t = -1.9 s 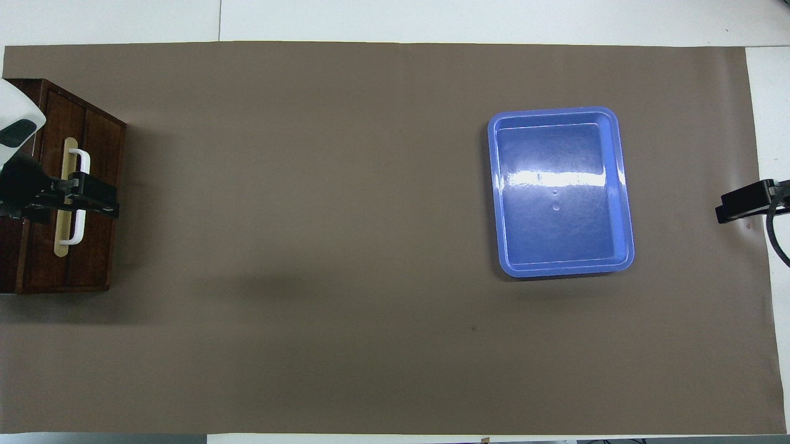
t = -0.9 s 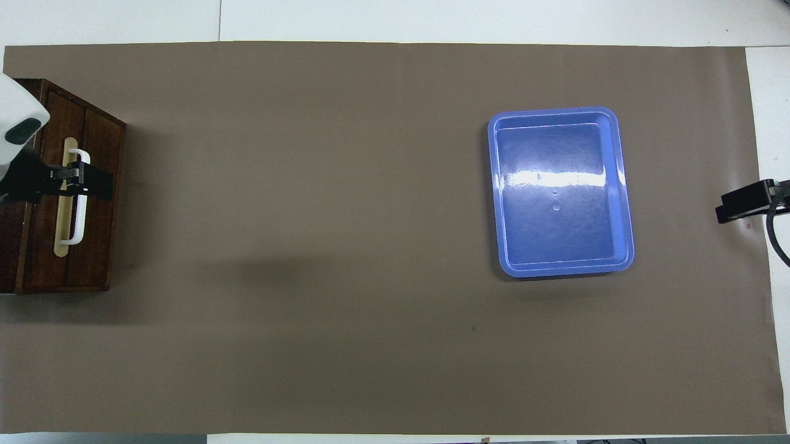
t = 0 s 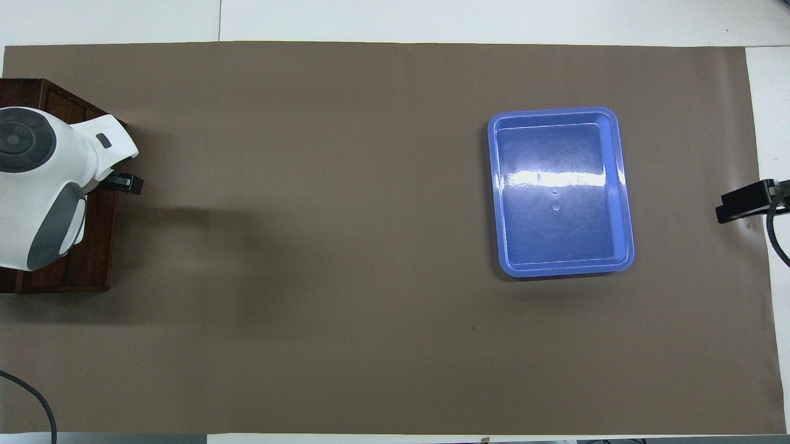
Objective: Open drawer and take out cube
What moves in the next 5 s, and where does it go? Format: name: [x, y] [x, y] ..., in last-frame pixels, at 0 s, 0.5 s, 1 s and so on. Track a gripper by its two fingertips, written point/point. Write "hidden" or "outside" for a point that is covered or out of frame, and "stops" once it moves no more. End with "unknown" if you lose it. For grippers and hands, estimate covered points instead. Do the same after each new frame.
wooden drawer with white handle: [20, 194] [38, 194] [85, 194] [98, 194] stops
yellow cube: hidden hidden hidden hidden hidden [109, 222] [109, 222] [108, 222] [106, 220] [91, 208] [119, 194]
robot's left gripper: [122, 184]/[65, 172] [153, 182]/[98, 174] [215, 180]/[163, 179] [227, 182]/[176, 181] [197, 171]/[140, 174] [95, 167]/[29, 187] [92, 179]/[54, 224] [98, 196]/[71, 243] [112, 208]/[99, 238] [80, 185]/[69, 216] [161, 173]/[162, 207]
robot's right gripper: [789, 210]/[721, 214] [788, 210]/[720, 214] [788, 210]/[720, 214] [789, 210]/[722, 214] [788, 210]/[720, 215] [788, 210]/[720, 215] [788, 210]/[720, 215] [789, 210]/[722, 215] [787, 209]/[720, 216] [759, 206]/[702, 226] [660, 213]/[628, 256]

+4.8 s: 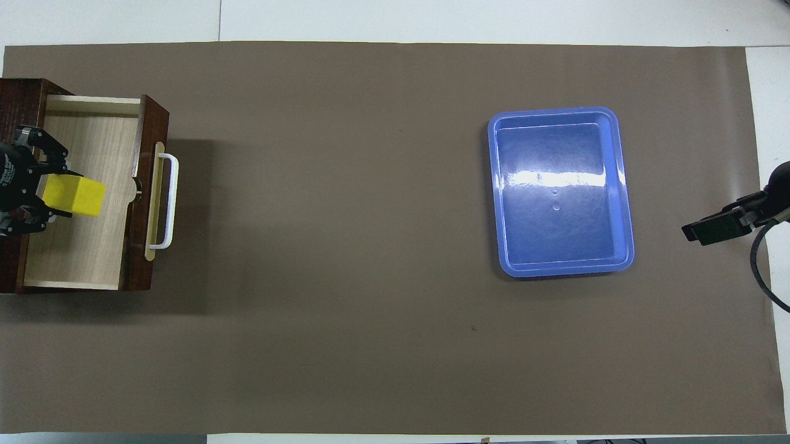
yellow cube: [74, 195] [205, 193] [275, 219] [326, 240] [335, 247] [336, 249] [338, 254] stops
robot's left gripper: [105, 170]/[102, 204] [250, 198]/[254, 231] [308, 226]/[314, 256] [313, 226]/[319, 256] [320, 234]/[327, 264] [321, 237]/[328, 266] [321, 242]/[328, 272] stops
robot's right gripper: [696, 210]/[655, 246] [588, 223]/[576, 280] [492, 252]/[503, 313] [390, 253]/[406, 305] [372, 248]/[384, 299] [353, 234]/[363, 285] [345, 237]/[356, 289] [338, 233]/[348, 284] [336, 236]/[346, 284] [334, 244]/[341, 275] [333, 243]/[339, 273]

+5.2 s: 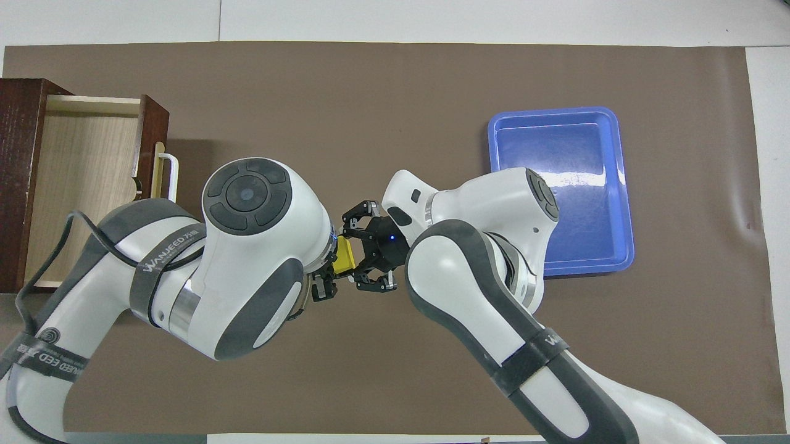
wooden drawer with white handle: [97, 194] [97, 194] [97, 194] [84, 194] [20, 194] stops
yellow cube: [336, 255] [331, 249] [358, 238] [420, 215] [524, 197] [543, 213] [541, 224] stops
robot's left gripper: [318, 237]/[326, 274] [267, 202]/[281, 254] [202, 183]/[209, 233] [130, 175]/[131, 226] [52, 177]/[57, 228] [62, 164]/[45, 219] [126, 190]/[70, 223] [136, 209]/[73, 224] [138, 218]/[73, 228] [137, 218]/[72, 226] [129, 217]/[62, 225]
robot's right gripper: [332, 241]/[338, 272] [329, 235]/[336, 266] [348, 230]/[354, 261] [450, 189]/[455, 218] [517, 185]/[521, 213] [532, 202]/[536, 228] [532, 212]/[536, 236] [532, 212]/[537, 237] [535, 204]/[542, 246] [536, 198]/[543, 241] [564, 190]/[569, 239]

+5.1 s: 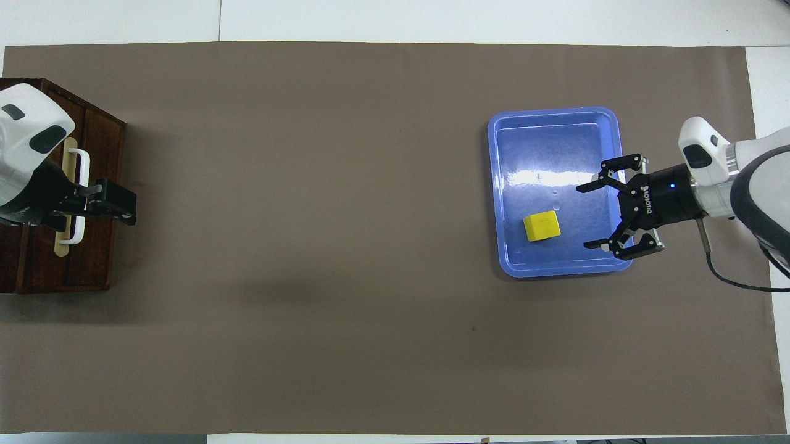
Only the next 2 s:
robot's right gripper: [573, 191]/[579, 241] [650, 176]/[645, 232] [733, 177]/[703, 230] outside/[731, 225] [775, 209]/[707, 220]

